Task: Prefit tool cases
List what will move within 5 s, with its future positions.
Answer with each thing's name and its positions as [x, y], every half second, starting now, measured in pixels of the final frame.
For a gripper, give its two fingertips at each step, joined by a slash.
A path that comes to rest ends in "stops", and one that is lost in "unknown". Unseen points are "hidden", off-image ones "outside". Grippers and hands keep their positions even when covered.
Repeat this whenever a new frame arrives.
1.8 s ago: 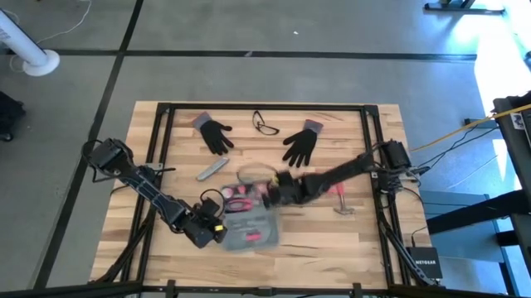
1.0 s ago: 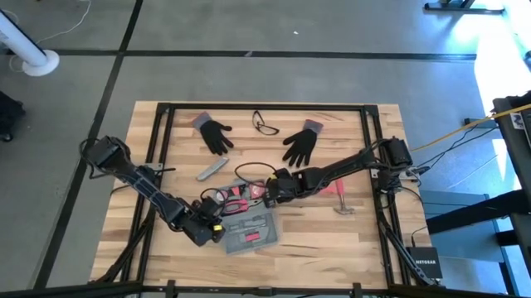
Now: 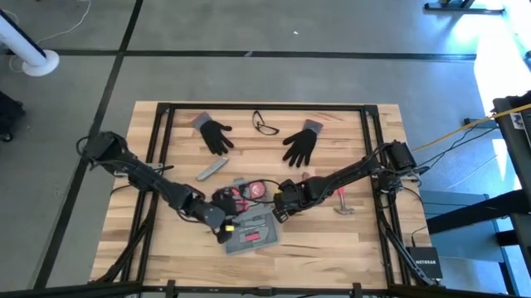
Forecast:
gray tool case with pink tools: [246, 216] [245, 215] [243, 214] [240, 212] [239, 211] [237, 211] [236, 208] [235, 206] stops
robot's left gripper: [238, 215]/[240, 225] [243, 222]/[244, 232] [238, 219]/[239, 229] [232, 224]/[232, 225] [236, 218]/[236, 219] [280, 189]/[281, 190] [281, 190]/[282, 190] [275, 190]/[277, 190] [276, 190]/[276, 190] [266, 202]/[266, 202] [252, 212]/[252, 212]
robot's right gripper: [288, 210]/[290, 209] [287, 209]/[290, 208] [287, 208]/[289, 206] [287, 207]/[289, 206] [292, 199]/[294, 197] [307, 194]/[310, 193] [308, 193]/[310, 192] [307, 194]/[310, 193] [326, 193]/[326, 193] [328, 182]/[328, 182] [327, 191]/[327, 191]

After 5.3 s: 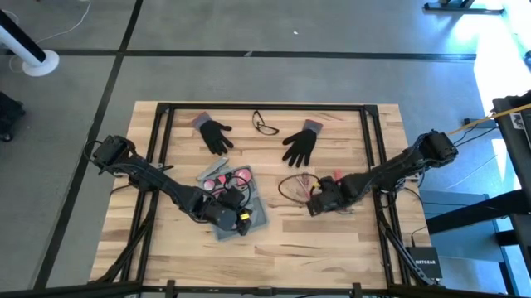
pink-handled screwdriver: [308, 190] [308, 192] [308, 195] [309, 196] [309, 196] [309, 196] [309, 196] [311, 196] [316, 195] stops
robot's right gripper: [323, 207]/[323, 207] [308, 187]/[308, 187] [305, 178]/[305, 178] [305, 181]/[305, 181] [314, 189]/[314, 189] [327, 195]/[327, 195] [323, 192]/[323, 192] [305, 185]/[305, 185] [306, 193]/[306, 193] [305, 184]/[305, 184] [304, 178]/[304, 178]

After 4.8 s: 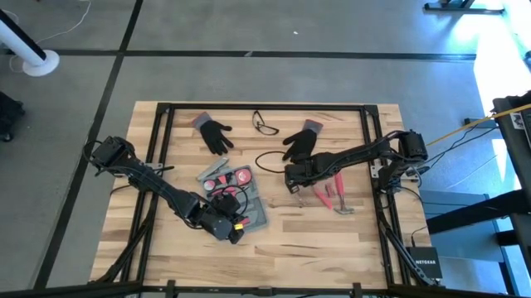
robot's right gripper: [305, 179]/[305, 179] [296, 182]/[296, 182] [302, 177]/[302, 177] [302, 176]/[302, 176] [306, 193]/[306, 193] [307, 198]/[307, 198] [290, 191]/[290, 191] [289, 197]/[289, 197] [289, 192]/[289, 192] [293, 189]/[293, 189] [297, 187]/[297, 187]

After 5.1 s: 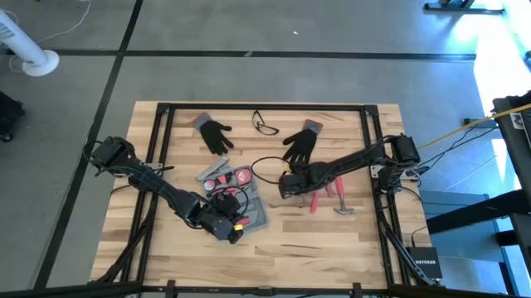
robot's left gripper: [243, 217]/[243, 217] [243, 217]/[243, 217] [243, 217]/[243, 217] [245, 212]/[245, 212] [245, 213]/[245, 213] [245, 214]/[245, 214] [245, 214]/[245, 214] [245, 213]/[245, 213] [224, 187]/[224, 187] [209, 183]/[209, 183] [210, 192]/[210, 192]
robot's right gripper: [298, 186]/[298, 186] [298, 186]/[298, 186] [305, 184]/[305, 184] [310, 199]/[310, 199] [312, 203]/[312, 203] [328, 185]/[328, 185] [325, 187]/[325, 187] [326, 181]/[326, 181] [292, 180]/[292, 180] [261, 201]/[261, 201] [255, 204]/[255, 204]

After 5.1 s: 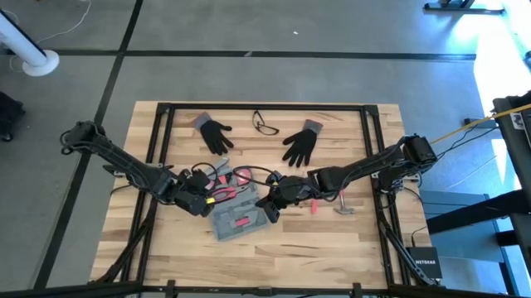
gray tool case with pink tools: [234, 203] [234, 203] [234, 203] [234, 203] [236, 214] [238, 226] [239, 229] [239, 229] [241, 228] [246, 219] [249, 215]
robot's left gripper: [211, 192]/[211, 192] [212, 184]/[212, 184] [224, 169]/[224, 169] [231, 166]/[231, 166] [230, 175]/[230, 175] [236, 190]/[236, 190] [240, 193]/[240, 193] [206, 244]/[206, 244] [219, 258]/[219, 258] [236, 243]/[236, 243] [236, 226]/[236, 226]
robot's right gripper: [257, 204]/[257, 204] [262, 201]/[262, 201] [262, 199]/[262, 199] [261, 197]/[262, 197] [262, 200]/[262, 200] [265, 204]/[265, 204] [267, 207]/[267, 207] [278, 224]/[278, 224] [293, 235]/[293, 235] [291, 235]/[291, 235] [271, 236]/[271, 236]

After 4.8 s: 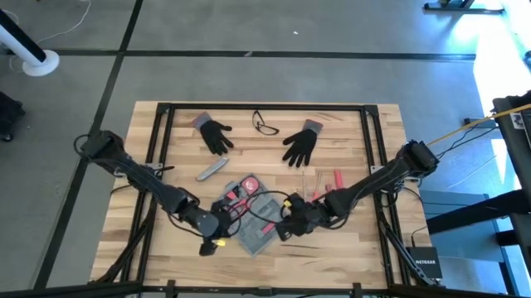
gray tool case with pink tools: [249, 215] [249, 215] [250, 221] [250, 223] [251, 215] [252, 204] [253, 202] [254, 200] [253, 201] [249, 204] [246, 206]
robot's left gripper: [230, 238]/[230, 238] [242, 214]/[242, 214] [239, 222]/[239, 222] [234, 231]/[234, 231] [245, 208]/[245, 208] [245, 211]/[245, 211] [246, 210]/[246, 210] [249, 210]/[249, 210] [249, 214]/[249, 214] [249, 218]/[249, 218] [248, 221]/[248, 221]
robot's right gripper: [282, 227]/[282, 227] [268, 234]/[268, 234] [277, 227]/[277, 227] [284, 224]/[284, 224] [292, 215]/[292, 215] [279, 213]/[279, 213] [278, 216]/[278, 216] [280, 210]/[280, 210] [276, 203]/[276, 203] [266, 200]/[266, 200] [267, 201]/[267, 201]

